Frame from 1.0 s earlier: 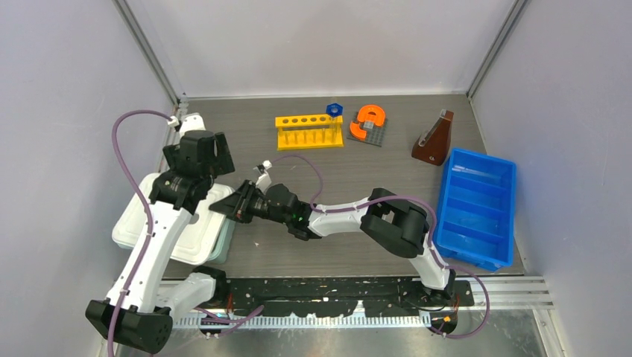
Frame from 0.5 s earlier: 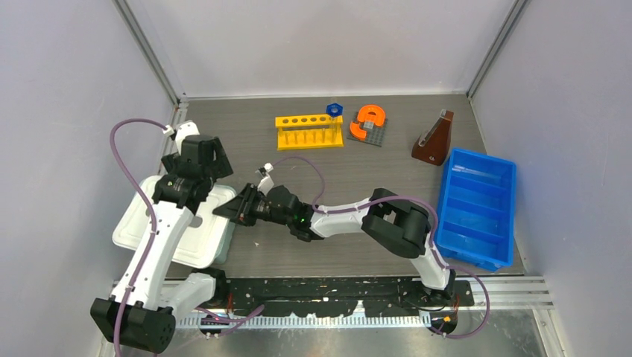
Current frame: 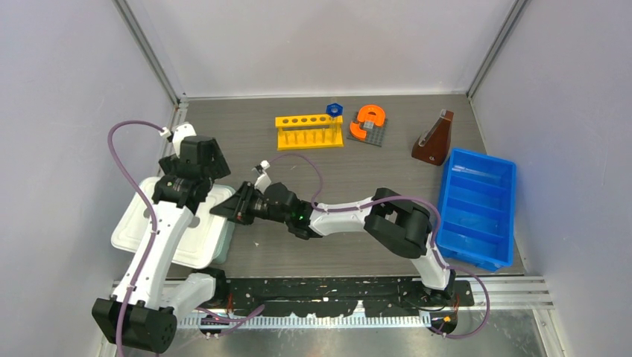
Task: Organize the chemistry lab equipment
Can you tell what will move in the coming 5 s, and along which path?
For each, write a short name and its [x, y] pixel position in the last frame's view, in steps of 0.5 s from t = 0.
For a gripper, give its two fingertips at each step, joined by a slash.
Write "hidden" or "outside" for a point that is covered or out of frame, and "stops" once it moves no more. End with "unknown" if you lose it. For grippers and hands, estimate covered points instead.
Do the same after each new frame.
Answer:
robot's left gripper: [185, 179]/[216, 165] [183, 181]/[213, 166] [180, 181]/[211, 166] [179, 181]/[209, 166] [180, 187]/[209, 171] [172, 189]/[199, 170] [170, 196]/[195, 175] [166, 199]/[190, 176] [165, 201]/[188, 179] [176, 196]/[201, 175] [248, 168]/[276, 165]
robot's right gripper: [211, 213]/[214, 215] [215, 208]/[217, 210] [213, 204]/[215, 206] [211, 209]/[214, 211] [216, 213]/[219, 214] [214, 208]/[217, 210] [217, 203]/[220, 205] [218, 203]/[221, 205] [238, 192]/[245, 195] [266, 179]/[288, 179] [356, 160]/[386, 161]

